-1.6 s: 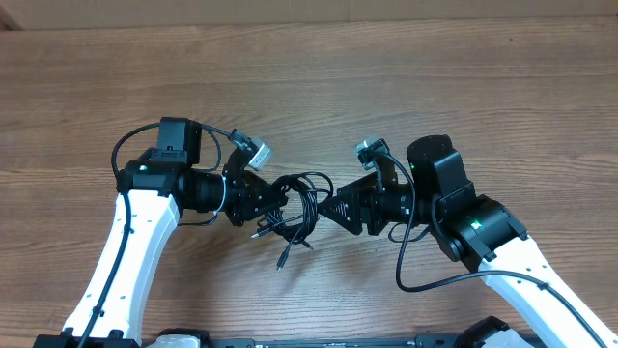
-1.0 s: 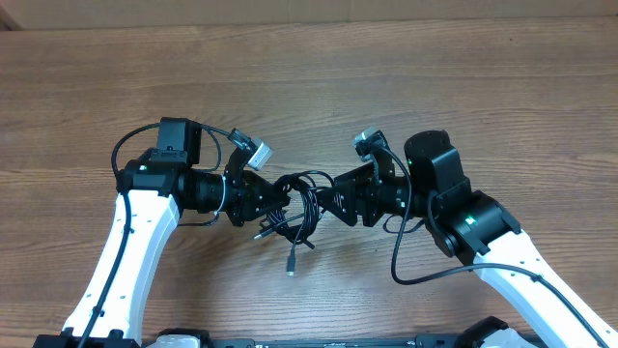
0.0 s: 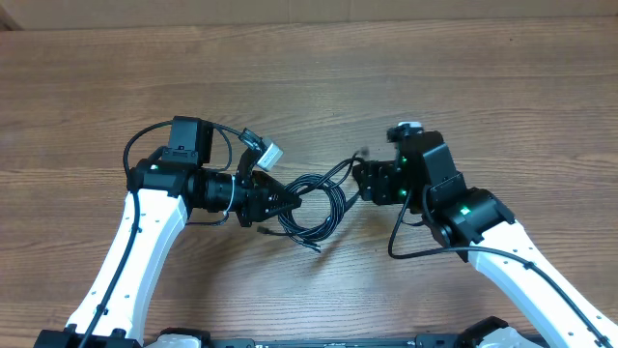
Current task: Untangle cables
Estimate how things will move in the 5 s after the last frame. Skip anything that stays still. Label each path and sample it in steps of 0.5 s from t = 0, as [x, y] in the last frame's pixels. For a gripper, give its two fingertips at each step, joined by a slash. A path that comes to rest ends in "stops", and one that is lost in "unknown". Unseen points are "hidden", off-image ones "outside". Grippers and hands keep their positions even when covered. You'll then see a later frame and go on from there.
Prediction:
black cable bundle: [315, 204] [303, 200] [291, 197] [280, 195] [269, 195] [252, 191] [256, 192] [272, 199] [274, 198] [274, 195] [280, 197]
robot's left gripper: [298, 200]/[299, 201] [293, 196]/[293, 197] [266, 190]/[267, 190] [255, 198]/[256, 199] [249, 193]/[250, 194] [225, 192]/[226, 192] [230, 193]/[232, 193] [255, 200]/[256, 200] [251, 197]/[252, 198] [250, 196]/[251, 196] [246, 193]/[256, 192]
robot's right gripper: [359, 171]/[392, 169] [379, 166]/[422, 172] [366, 169]/[409, 175] [331, 171]/[349, 183] [298, 175]/[315, 193] [304, 183]/[322, 203] [289, 160]/[304, 177] [287, 163]/[299, 175] [284, 175]/[291, 183] [290, 178]/[290, 178] [293, 178]/[293, 178]

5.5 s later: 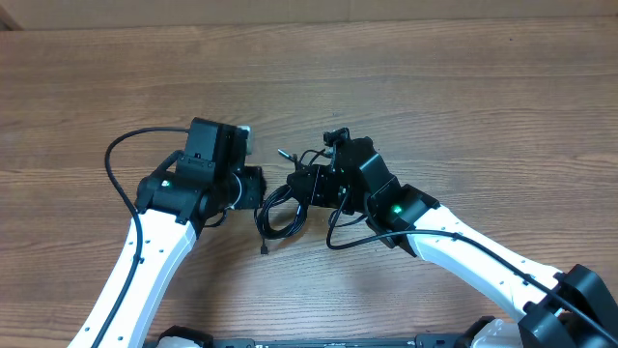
black cable bundle: [288, 201] [288, 201] [289, 199] [292, 197] [297, 198] [302, 201] [306, 204] [301, 194] [312, 202] [318, 198] [319, 190]
robot's left gripper: [246, 186]/[264, 185] [255, 195]/[274, 200] [268, 197]/[275, 200] [263, 187]/[264, 187] [264, 181]/[264, 181] [287, 199]/[287, 199] [295, 201]/[295, 201] [272, 184]/[272, 184] [248, 183]/[292, 180] [265, 188]/[304, 198] [284, 191]/[312, 212]
robot's right gripper: [292, 180]/[292, 180] [292, 181]/[292, 181] [291, 184]/[291, 184] [296, 192]/[296, 192] [306, 196]/[310, 197] [301, 177]/[312, 179] [317, 175]/[317, 175] [322, 182]/[322, 182] [323, 187]/[323, 187] [322, 168]/[322, 169] [320, 172]/[320, 172]

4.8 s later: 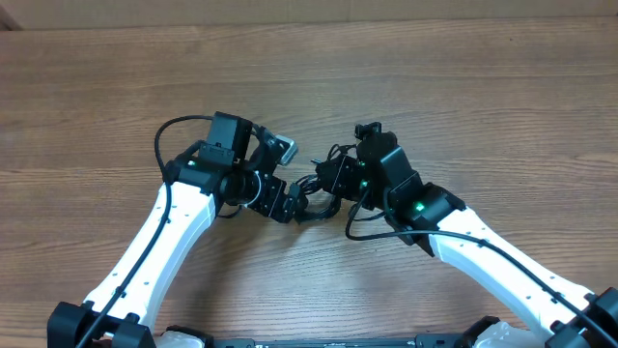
black cable bundle: [320, 191] [318, 189] [316, 180] [310, 161] [311, 162] [299, 164] [295, 168] [291, 171] [295, 176] [303, 172] [307, 162]
robot's left gripper: [273, 187]/[307, 205] [304, 204]/[305, 205] [294, 185]/[296, 186] [300, 179]/[301, 179] [302, 181]/[303, 182] [285, 172]/[287, 172] [277, 179]/[279, 178] [272, 177]/[273, 177] [274, 182]/[275, 181] [281, 182]/[282, 182] [285, 167]/[285, 167]
robot's right gripper: [321, 170]/[321, 170] [325, 170]/[326, 170] [327, 179]/[347, 193] [324, 178]/[349, 194] [326, 170]/[328, 171] [310, 187]/[310, 187] [306, 199]/[309, 192] [319, 175]/[336, 172] [328, 159]/[342, 161] [337, 176]/[353, 181] [314, 209]/[333, 211]

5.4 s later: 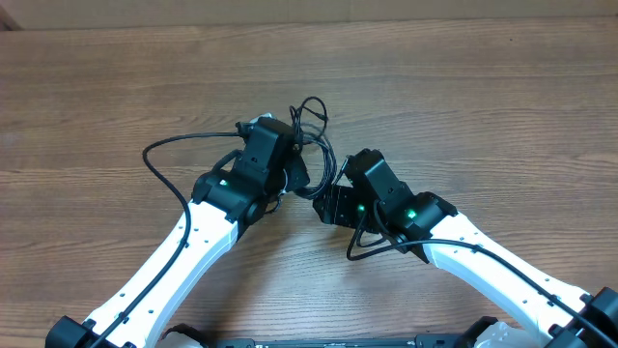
black cable bundle: [312, 158] [311, 176] [331, 192] [327, 187] [331, 174] [327, 172] [320, 173] [319, 180] [318, 190] [311, 185] [313, 189]
robot's left gripper: [293, 165]/[294, 165] [294, 176]/[294, 177] [319, 190]/[325, 195] [292, 181]/[301, 183] [304, 164]/[304, 164] [317, 173]/[317, 173] [299, 164]/[300, 164] [308, 172]/[309, 172] [312, 186]/[312, 187] [296, 181]/[297, 181] [308, 186]/[308, 186]
robot's right gripper: [319, 204]/[344, 209] [330, 189]/[362, 188] [340, 191]/[340, 191] [337, 185]/[337, 185] [340, 177]/[340, 177] [338, 182]/[350, 183] [331, 177]/[359, 189] [338, 155]/[364, 182] [333, 152]/[340, 163] [331, 154]/[351, 181] [329, 159]/[338, 172]

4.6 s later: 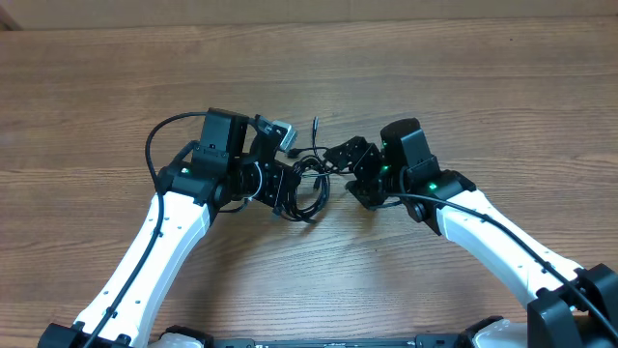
black cable bundle: [309, 183] [312, 188] [311, 185] [331, 182] [338, 189] [336, 189] [336, 189] [336, 189] [336, 189] [338, 189] [341, 187]
robot's left gripper: [299, 180]/[299, 180] [310, 186]/[310, 186] [277, 193]/[278, 193] [257, 175]/[271, 173] [249, 178]/[288, 172] [252, 180]/[285, 173] [281, 191]/[309, 185] [304, 194]/[318, 191] [307, 197]/[317, 195] [310, 202]/[322, 199] [318, 199]/[319, 199]
robot's right gripper: [328, 157]/[347, 184] [331, 161]/[336, 169] [327, 146]/[327, 146] [342, 148]/[342, 148] [344, 149]/[362, 165] [376, 168]/[411, 190] [382, 171]/[419, 193] [383, 174]/[420, 196] [384, 176]/[421, 199] [365, 179]/[400, 200] [349, 196]/[388, 209]

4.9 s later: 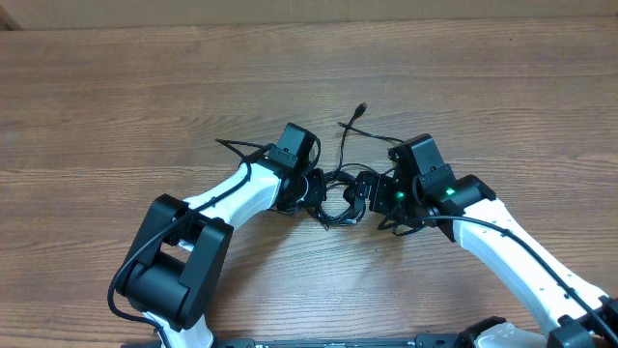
black cable bundle: [342, 188] [339, 183] [342, 168] [336, 163] [333, 161] [331, 159] [328, 158] [331, 159] [336, 156] [333, 153] [315, 160]
robot's left gripper: [319, 199]/[319, 199] [319, 190]/[319, 190] [330, 162]/[330, 162] [320, 131]/[320, 131] [306, 146]/[306, 146] [298, 132]/[298, 132] [299, 132]/[299, 132] [293, 147]/[293, 147] [245, 183]/[246, 183] [245, 142]/[245, 142] [245, 151]/[276, 142]
robot's right gripper: [348, 196]/[387, 209] [351, 196]/[379, 207] [352, 193]/[374, 201] [356, 204]/[378, 212] [347, 204]/[383, 216] [338, 183]/[374, 192] [303, 187]/[341, 171] [320, 162]/[320, 162] [394, 89]/[394, 89] [418, 117]/[419, 117] [334, 177]/[356, 168]

